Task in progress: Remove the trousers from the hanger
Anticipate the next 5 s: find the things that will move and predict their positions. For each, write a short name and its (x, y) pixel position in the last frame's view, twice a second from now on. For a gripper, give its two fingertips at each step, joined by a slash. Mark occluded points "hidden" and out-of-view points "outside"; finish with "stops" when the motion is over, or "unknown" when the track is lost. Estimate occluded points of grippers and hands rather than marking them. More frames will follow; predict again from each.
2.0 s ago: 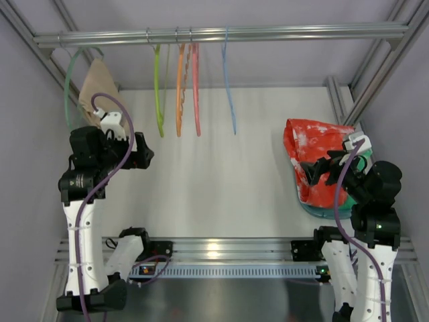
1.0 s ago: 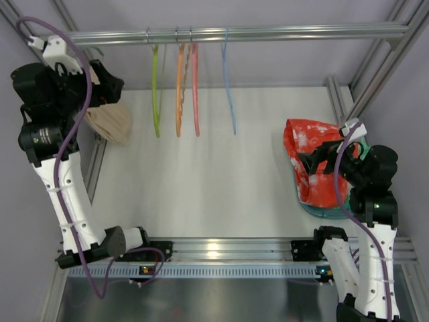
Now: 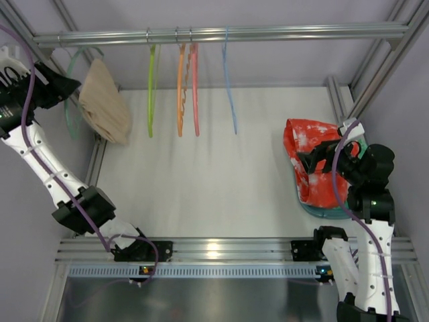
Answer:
beige trousers: (104, 103) (107, 105) (107, 101) (104, 96) (97, 93) (121, 119) (129, 148) (134, 132) (131, 120) (127, 111) (123, 110)
teal hanger: (78, 87) (91, 89) (89, 89) (90, 86) (93, 85) (107, 110) (119, 135) (117, 127) (113, 120) (107, 112) (105, 110)
robot's left gripper: (64, 87)/(79, 82) (97, 80)/(102, 77) (105, 76)/(106, 75) (106, 73)/(106, 72) (109, 70)/(109, 69) (128, 100)/(128, 100) (137, 119)/(137, 118) (145, 122)/(145, 121) (142, 116)/(142, 116) (139, 109)/(139, 109) (138, 108)/(138, 107)
robot's right gripper: (298, 152)/(321, 143) (297, 153)/(320, 144) (297, 153)/(320, 145) (297, 153)/(320, 145) (297, 154)/(319, 146) (293, 153)/(315, 142) (256, 155)/(270, 134) (190, 188)/(199, 158) (159, 185)/(169, 155) (136, 177)/(151, 149) (129, 158)/(149, 132)

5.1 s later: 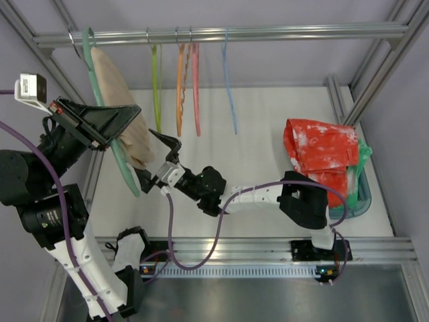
beige trousers: (122, 109) (125, 109) (130, 116) (131, 124) (138, 126) (157, 129) (184, 128) (228, 121) (274, 117) (328, 132) (377, 173)
teal hanger: (105, 110) (105, 110) (108, 112) (114, 121) (118, 125) (130, 130) (136, 140) (137, 151) (137, 159) (131, 154) (128, 146)
robot's left gripper: (138, 108)/(138, 107) (138, 108)/(138, 108) (139, 109)/(139, 108) (141, 112)/(141, 111) (145, 120)/(145, 119) (150, 127)/(151, 127) (159, 145)/(160, 144) (164, 166)/(164, 166) (162, 167)/(162, 167) (157, 160)/(157, 160) (152, 149)/(153, 148)
robot's right gripper: (128, 156)/(148, 130) (137, 152)/(155, 128) (136, 144)/(154, 120) (132, 140)/(147, 121) (143, 118)/(143, 118) (161, 113)/(161, 112) (180, 82)/(180, 81) (216, 54)/(216, 54) (287, 59)/(287, 59) (353, 81)/(354, 81) (422, 129)/(422, 129)

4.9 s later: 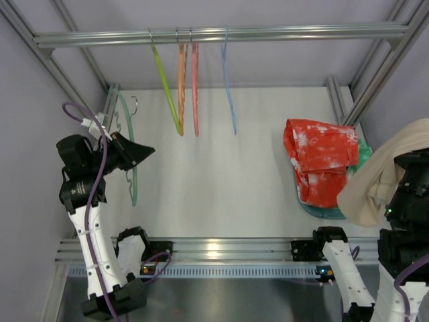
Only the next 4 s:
beige trousers: (383, 172) (341, 178) (335, 171) (334, 168) (333, 165) stops
teal hanger: (128, 146) (126, 142) (127, 135) (129, 120) (120, 99) (115, 83) (111, 73) (114, 79) (118, 86)
robot's left gripper: (153, 150)/(153, 149) (152, 145)/(153, 145) (154, 144)/(155, 144) (155, 134)/(155, 135) (141, 110)/(142, 110) (134, 92)/(134, 92) (132, 82)/(132, 82) (134, 85)/(135, 85) (126, 87)/(138, 84)
robot's right gripper: (423, 124)/(423, 124) (378, 134)/(378, 134) (340, 119)/(352, 125) (333, 119)/(359, 129) (333, 113)/(361, 120) (331, 112)/(359, 118) (326, 112)/(354, 118) stops

